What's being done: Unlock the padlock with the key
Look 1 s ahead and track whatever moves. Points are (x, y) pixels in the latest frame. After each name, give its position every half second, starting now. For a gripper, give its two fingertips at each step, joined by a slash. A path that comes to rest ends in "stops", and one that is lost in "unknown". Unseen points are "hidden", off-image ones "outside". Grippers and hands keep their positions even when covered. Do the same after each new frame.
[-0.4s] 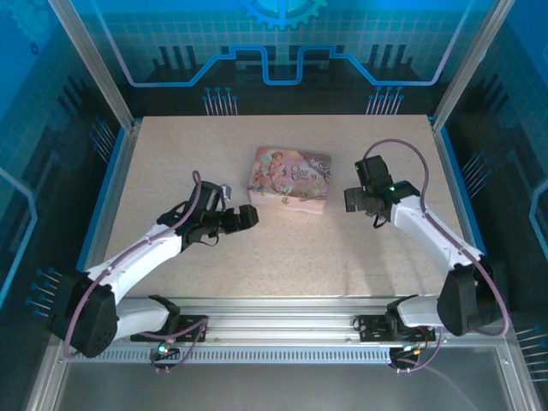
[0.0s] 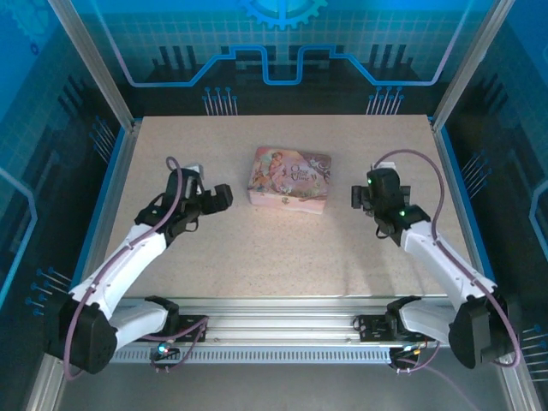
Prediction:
robot's left gripper: (196, 199)/(226, 193) (164, 201)/(193, 194) (174, 198)/(202, 195)
robot's right gripper: (362, 191)/(395, 191) (374, 192)/(405, 193) (364, 190)/(394, 189)

